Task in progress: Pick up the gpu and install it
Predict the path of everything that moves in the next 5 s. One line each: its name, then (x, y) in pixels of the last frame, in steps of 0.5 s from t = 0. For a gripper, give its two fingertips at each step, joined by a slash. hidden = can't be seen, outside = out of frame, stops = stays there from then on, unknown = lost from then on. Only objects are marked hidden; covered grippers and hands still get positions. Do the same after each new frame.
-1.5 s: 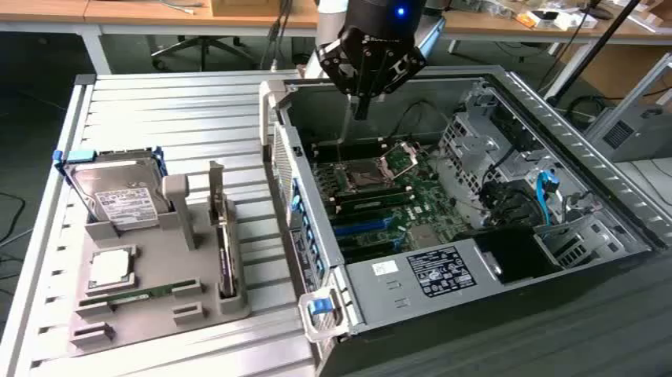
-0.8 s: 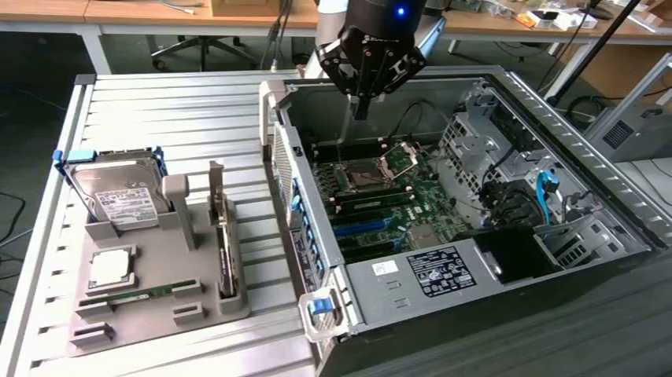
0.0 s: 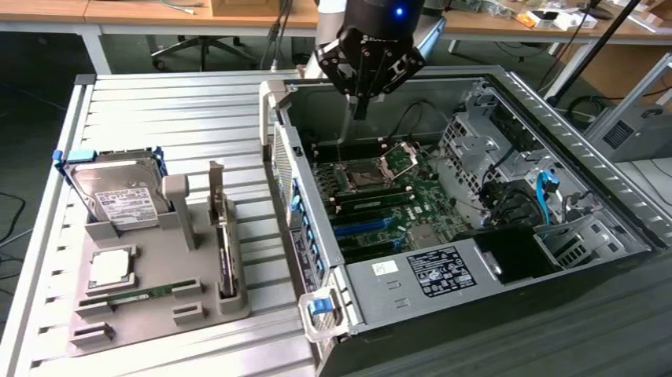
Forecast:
gripper: (357, 114)/(357, 114) (353, 114)/(352, 114) (351, 114)/(350, 114) (350, 114)/(349, 114) (349, 114)/(349, 114) (348, 114)/(348, 114) stops

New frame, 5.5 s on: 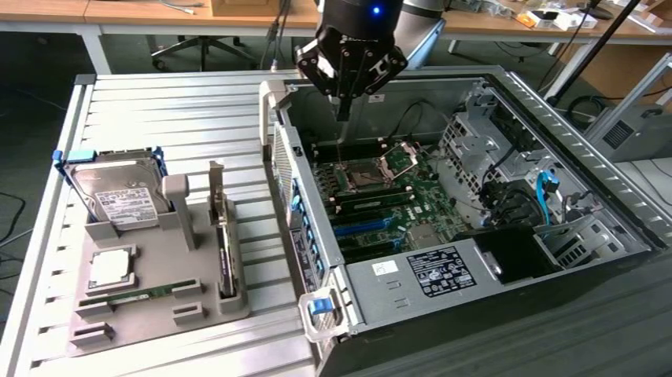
gripper: (340, 115)/(340, 115) (337, 115)/(337, 115) (335, 115)/(334, 115) (334, 115)/(333, 115) (332, 115)/(332, 115) (331, 116)/(331, 116) (331, 116)/(330, 116) (330, 116)/(330, 116) (329, 116)/(328, 116) stops

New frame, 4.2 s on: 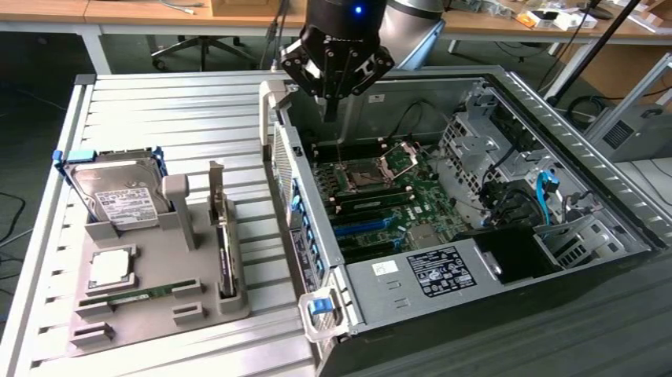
gripper: (328, 116)/(327, 116) (325, 116)/(325, 116) (323, 116)/(322, 116) (321, 116)/(321, 116) (319, 116)/(319, 116) (318, 116)/(318, 116) (316, 117)/(316, 117) (314, 117)/(314, 117) (312, 117)/(311, 117) (308, 117)/(308, 117) (305, 117)/(305, 117)

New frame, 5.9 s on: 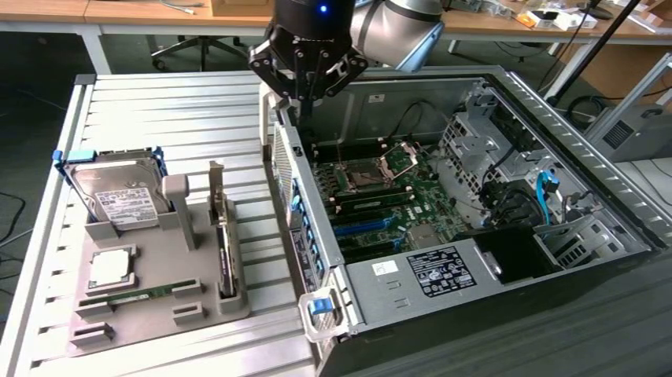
gripper: (303, 118)/(303, 118) (302, 118)/(302, 118) (301, 118)/(300, 118) (299, 118)/(299, 118) (298, 118)/(298, 118) (297, 118)/(296, 118) (295, 118)/(295, 118) (293, 119)/(293, 119) (290, 119)/(290, 119) stops

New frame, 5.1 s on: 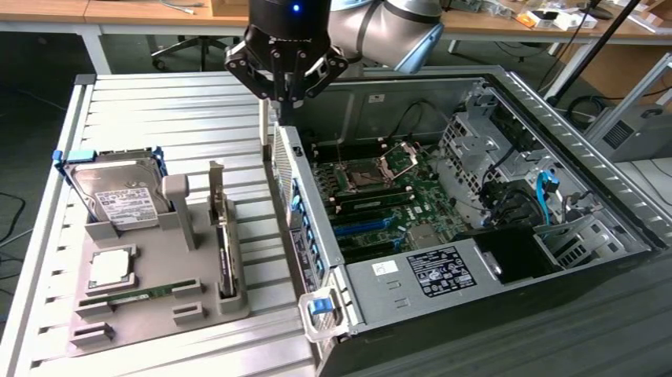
gripper: (285, 119)/(285, 119) (283, 120)/(282, 120) (281, 120)/(280, 120) (278, 120)/(278, 120) (275, 120)/(275, 120) (273, 120)/(272, 120) (270, 121)/(270, 121) (268, 121)/(267, 121) (265, 121)/(264, 121) stops

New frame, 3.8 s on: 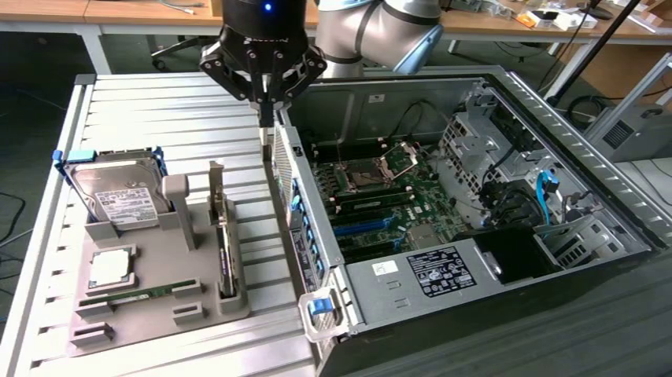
gripper: (266, 121)/(266, 121) (263, 121)/(263, 121) (261, 121)/(260, 121) (258, 122)/(257, 122) (254, 122)/(253, 122) (248, 122)/(248, 122) (244, 123)/(243, 123) (239, 123)/(238, 123) (235, 123)/(234, 123) (231, 124)/(230, 124) (227, 124)/(227, 124)

